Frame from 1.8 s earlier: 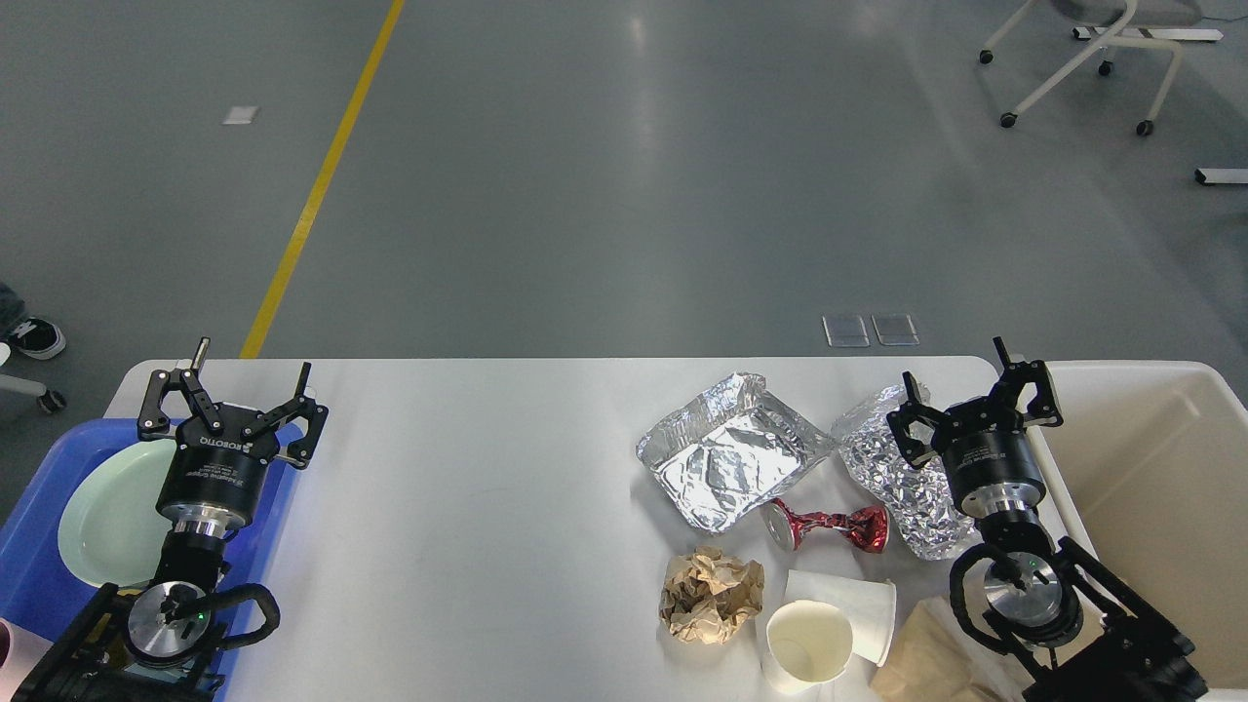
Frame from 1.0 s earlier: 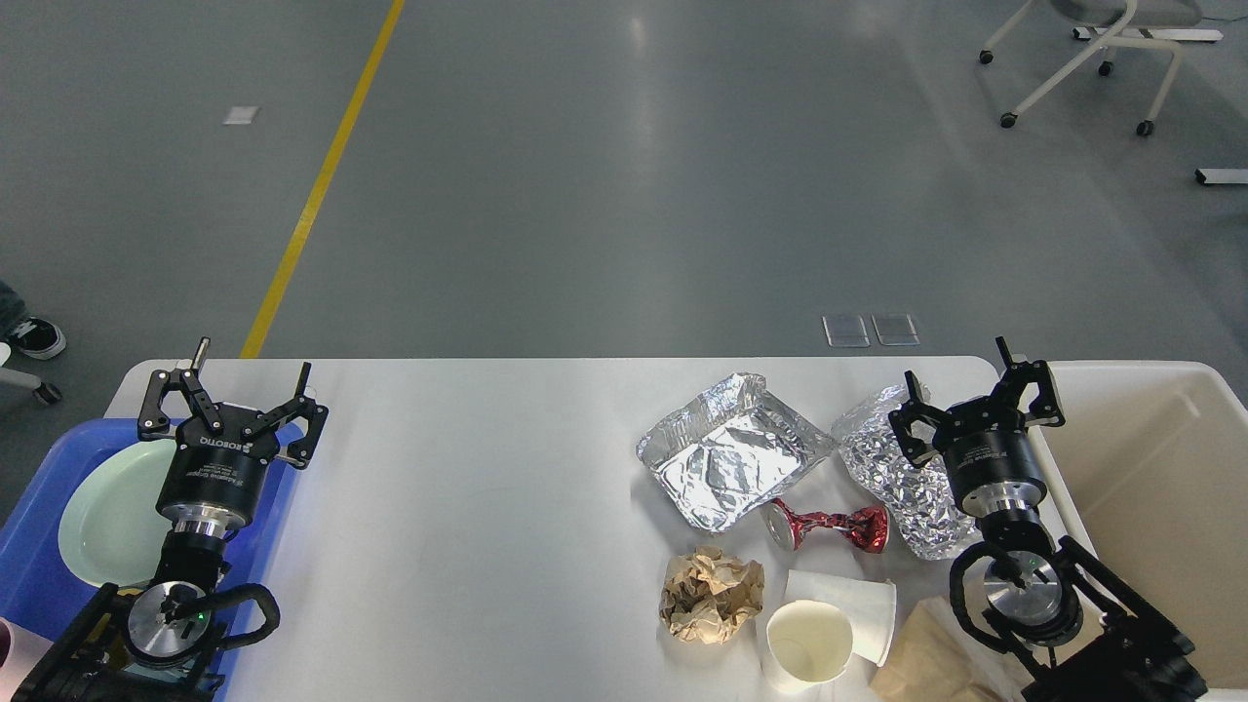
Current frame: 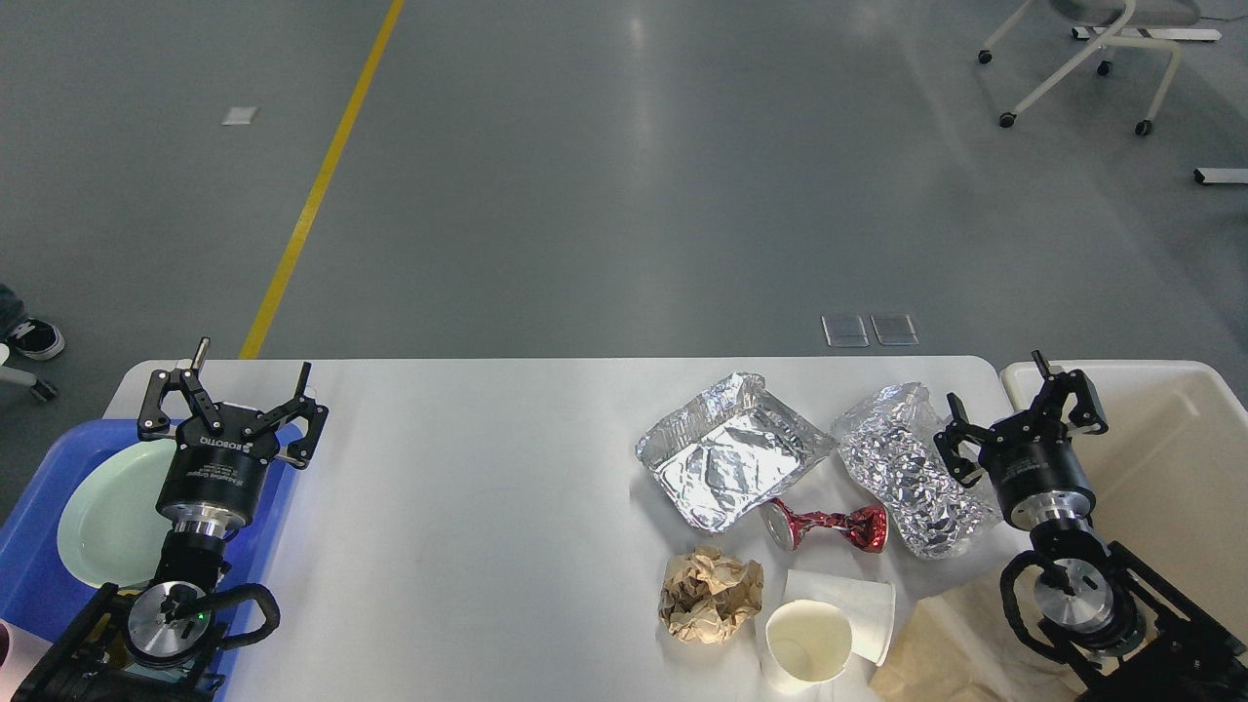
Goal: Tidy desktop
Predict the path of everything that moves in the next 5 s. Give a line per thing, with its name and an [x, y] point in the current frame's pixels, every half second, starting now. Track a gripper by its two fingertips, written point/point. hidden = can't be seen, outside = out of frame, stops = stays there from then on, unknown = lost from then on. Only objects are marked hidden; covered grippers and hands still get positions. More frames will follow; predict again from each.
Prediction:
robot's right gripper: [1031, 347]/[953, 386] [1015, 359]/[938, 397] [974, 305]/[899, 351] [942, 281]/[870, 340] [887, 248]/[876, 327] [839, 309]/[908, 348] [924, 384]/[1041, 378] [961, 421]/[1083, 421] [1076, 586]/[1190, 654] [1038, 635]/outside [1025, 664]/outside

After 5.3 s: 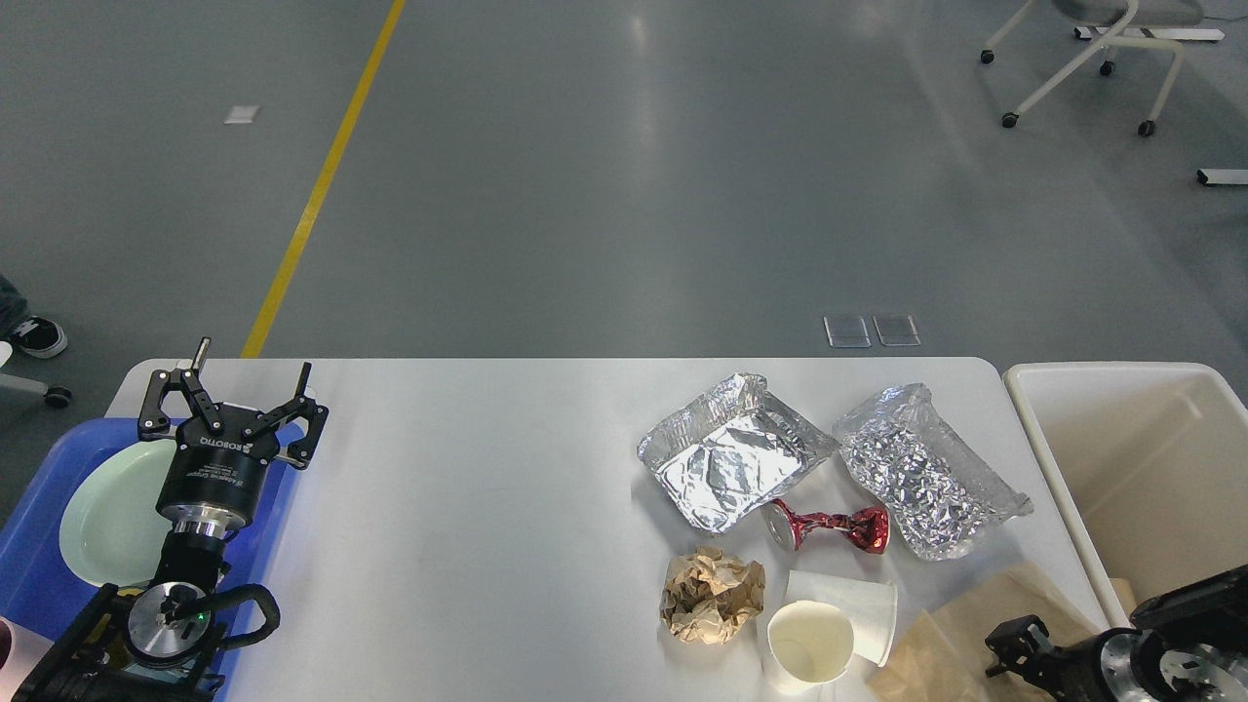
brown paper bag: [1010, 655] [1007, 656] [1003, 657] [1046, 602] [1098, 538] [1144, 486] [1212, 487] [1214, 530] [1198, 563] [1186, 576] [1188, 611]
robot's right gripper: [993, 681]/outside outside outside [1081, 674]/[1081, 674] [1176, 529]/[1176, 529] [1215, 481]/[1215, 481] outside outside [1228, 594]/[1228, 594] [1213, 566]/outside [1213, 553]/outside

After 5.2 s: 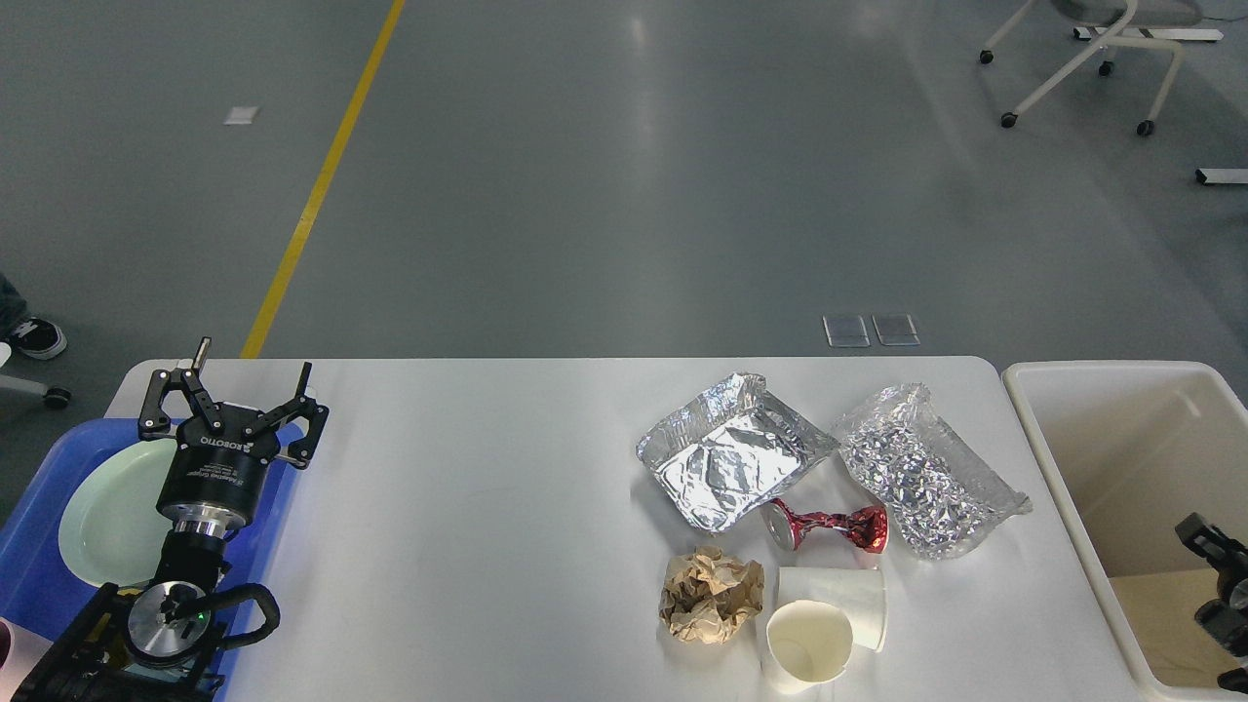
robot's right gripper: [1215, 537]/outside [1162, 422]/outside [1074, 337]/[1180, 342] [961, 395]/[1090, 390] [926, 399]/[1055, 392] [924, 407]/[1049, 403] [955, 437]/[1058, 462] [946, 473]/[1016, 528] [934, 520]/[985, 578] [964, 549]/[965, 550] [959, 548]/[959, 548]

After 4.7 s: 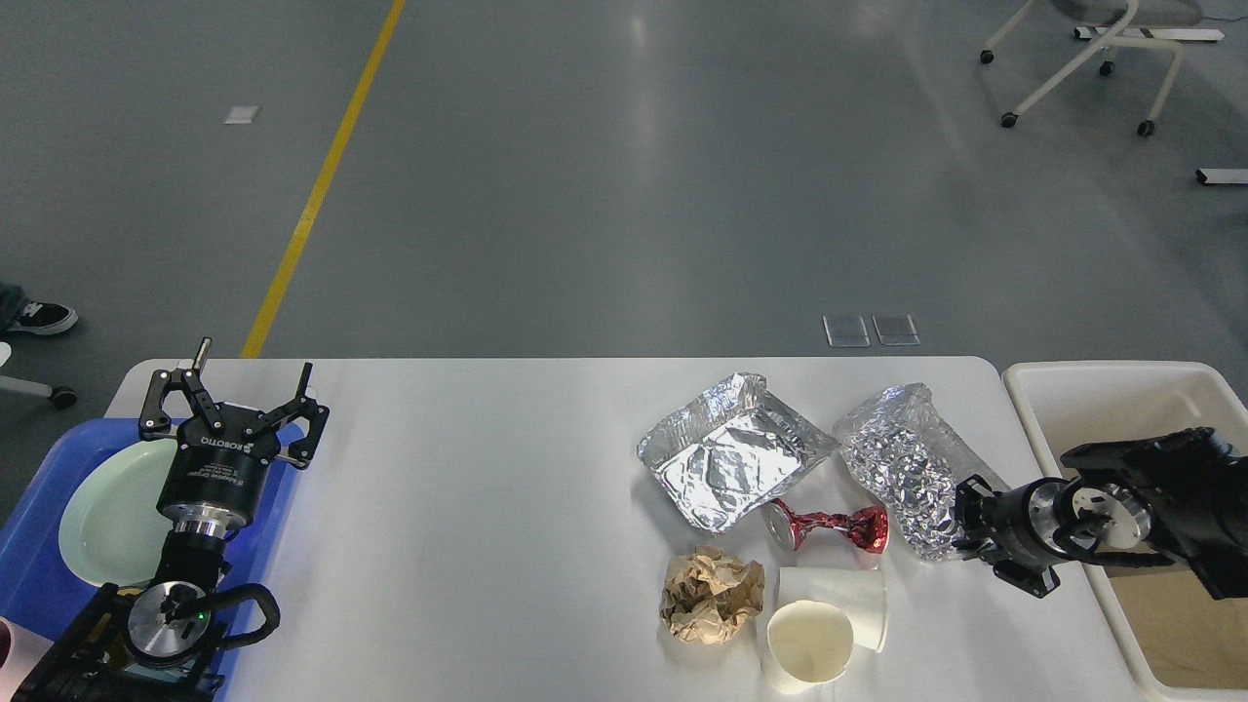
crumpled foil sheet: [922, 472] [925, 471] [963, 444] [1049, 419] [1140, 418] [1185, 470] [1197, 523] [1166, 558] [1134, 592] [1125, 583] [1125, 583]
robot's right gripper: [961, 549]/[961, 549] [958, 545]/[958, 545] [1027, 497]/[1027, 497] [1137, 490]/[1137, 490] [1217, 495]/[1217, 495] outside [1238, 626]/[1238, 626] [1208, 603]/outside [1202, 588]/outside [1201, 501]/outside [1074, 355]/[1180, 366]

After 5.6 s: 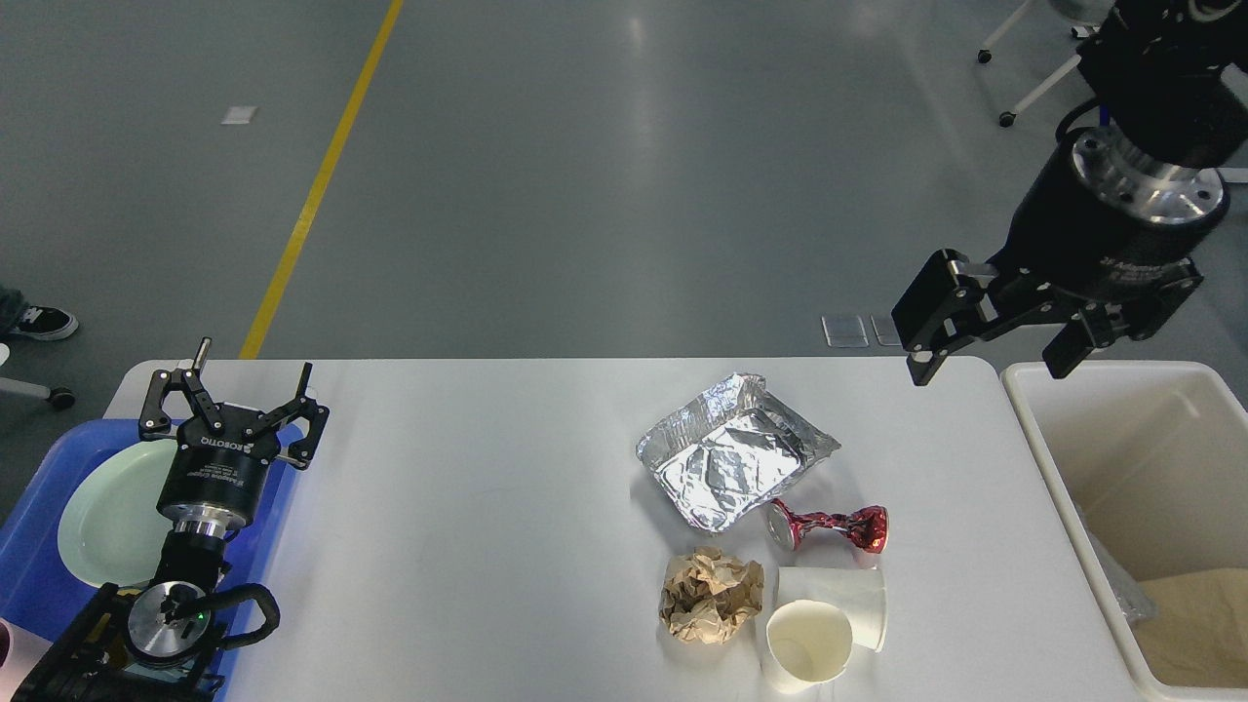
aluminium foil tray: [735, 452] [735, 452] [735, 452] [735, 452] [735, 452] [735, 452] [735, 452] [733, 455] [722, 431] [734, 396] [792, 412]
robot's right gripper: [919, 385]/[1046, 374] [891, 398]/[1013, 389] [807, 398]/[899, 419] [784, 430]/[850, 474] [759, 446]/[814, 494] [761, 449]/[811, 499] [778, 464]/[796, 481] [785, 478]/[785, 478] [781, 468]/[781, 468] [801, 394]/[801, 394] [913, 403]/[913, 403]

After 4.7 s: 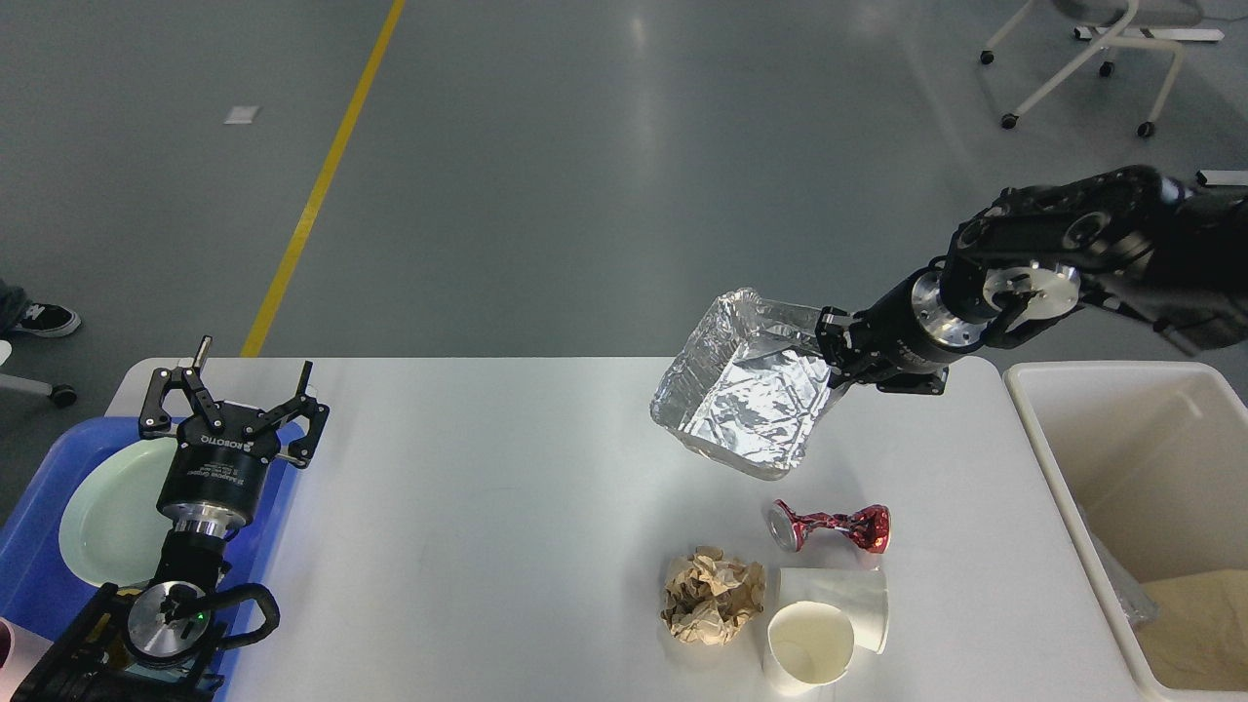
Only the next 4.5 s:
aluminium foil tray: [751, 384] [828, 437] [941, 466] [1135, 442] [1162, 490] [1188, 538] [1178, 567] [1151, 571] [1109, 535] [1102, 526]
robot's right gripper: [851, 380]/[851, 380] [939, 439]/[939, 439] [1049, 412]/[1049, 412] [1246, 457]/[1246, 457] outside outside [1238, 619]/[1238, 619] [1226, 569]/outside [1222, 496]/outside [1087, 353]/[1180, 378]

